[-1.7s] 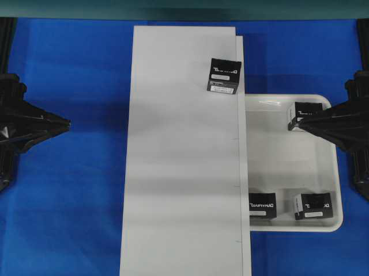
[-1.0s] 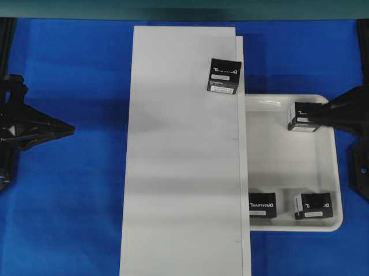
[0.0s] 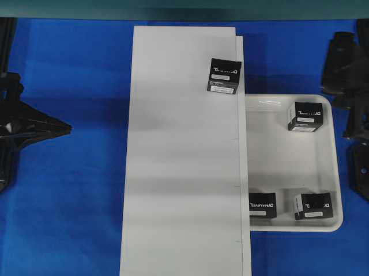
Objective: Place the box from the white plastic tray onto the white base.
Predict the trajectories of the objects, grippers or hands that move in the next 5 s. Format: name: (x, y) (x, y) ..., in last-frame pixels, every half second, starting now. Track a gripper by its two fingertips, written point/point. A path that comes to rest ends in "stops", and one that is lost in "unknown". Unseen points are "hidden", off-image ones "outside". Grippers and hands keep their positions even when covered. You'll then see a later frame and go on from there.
black box with white labels: (305, 117) (305, 117) (305, 117) (305, 117) (305, 117) (305, 117) (312, 114) (337, 102) (357, 93) (352, 88) (314, 88)
robot's right gripper: (335, 107)/(336, 106) (327, 125)/(331, 96) (317, 135)/(317, 97) (309, 133)/(308, 97) (307, 136)/(306, 101) (308, 134)/(308, 110) (313, 134)/(313, 112) (345, 117)/(345, 92) (367, 109)/outside (367, 102)/outside (312, 106)/(313, 78)

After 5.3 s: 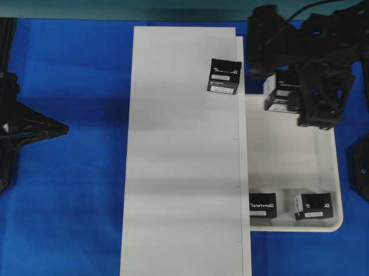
black box with white labels: (285, 92) (264, 101) (242, 110) (228, 117) (228, 118) (227, 119) (226, 121) stops
robot's right gripper: (290, 110)/(289, 82) (258, 118)/(257, 91) (237, 126)/(236, 100) (230, 133)/(229, 109) (230, 135)/(229, 111) (229, 136)/(228, 112) (228, 139)/(226, 115) (227, 139)/(225, 115) (227, 141)/(226, 113) (228, 147)/(226, 109) (231, 126)/(234, 84)

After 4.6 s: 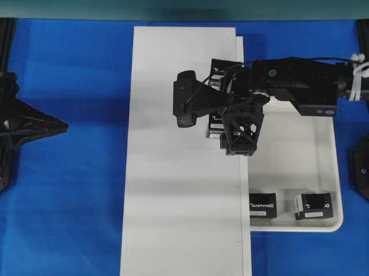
robot's left gripper: (61, 130)/(61, 130) (61, 130)/(61, 130) (61, 130)/(61, 130) (58, 135)/(58, 135) (66, 138)/(66, 138) (65, 137)/(65, 137) (65, 137)/(65, 137) (65, 137)/(65, 137) (64, 137)/(64, 137) (63, 131)/(63, 131) (56, 129)/(56, 129)
robot's right gripper: (228, 147)/(226, 108) (234, 118)/(238, 75) (254, 106)/(261, 60) (299, 107)/(305, 59) (335, 120)/(338, 71) (341, 123)/(344, 74) (341, 123)/(344, 74) (343, 122)/(346, 73) (345, 125)/(348, 77) (343, 133)/(346, 88) (344, 134)/(346, 91)

